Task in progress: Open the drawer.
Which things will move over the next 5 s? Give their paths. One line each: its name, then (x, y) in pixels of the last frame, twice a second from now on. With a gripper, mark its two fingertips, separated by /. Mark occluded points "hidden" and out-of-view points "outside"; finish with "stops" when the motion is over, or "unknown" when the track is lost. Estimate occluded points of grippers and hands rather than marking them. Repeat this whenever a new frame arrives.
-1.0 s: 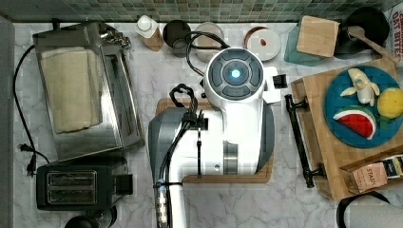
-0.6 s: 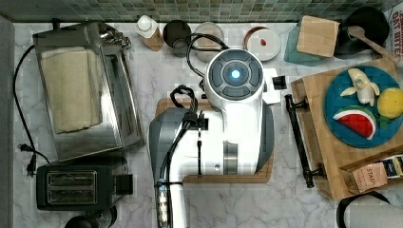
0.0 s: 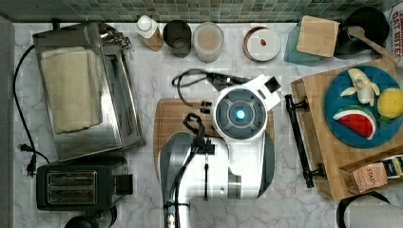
wooden drawer with black handle: (346, 131) (346, 131) (346, 131) (346, 131) (346, 131) (346, 131) (346, 131) (346, 131) (346, 131) (345, 131) (334, 134)
gripper: (249, 116)/(217, 110) (266, 112)/(236, 118) (300, 111)/(269, 117) (312, 129)/(283, 132) (310, 129)/(281, 134) (309, 129)/(282, 134) (310, 135)/(284, 139) (308, 134)/(281, 137) (305, 138)/(279, 140) (303, 138)/(278, 141) (295, 144)/(269, 148)

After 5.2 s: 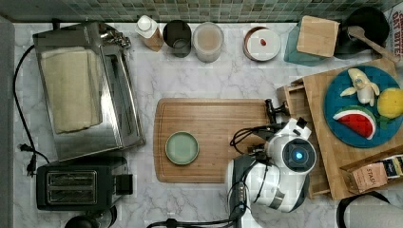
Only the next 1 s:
wooden drawer with black handle: (329, 135) (301, 141) (283, 145)
gripper: (284, 144)/(259, 147) (256, 143)/(231, 144) (233, 146)/(208, 149)

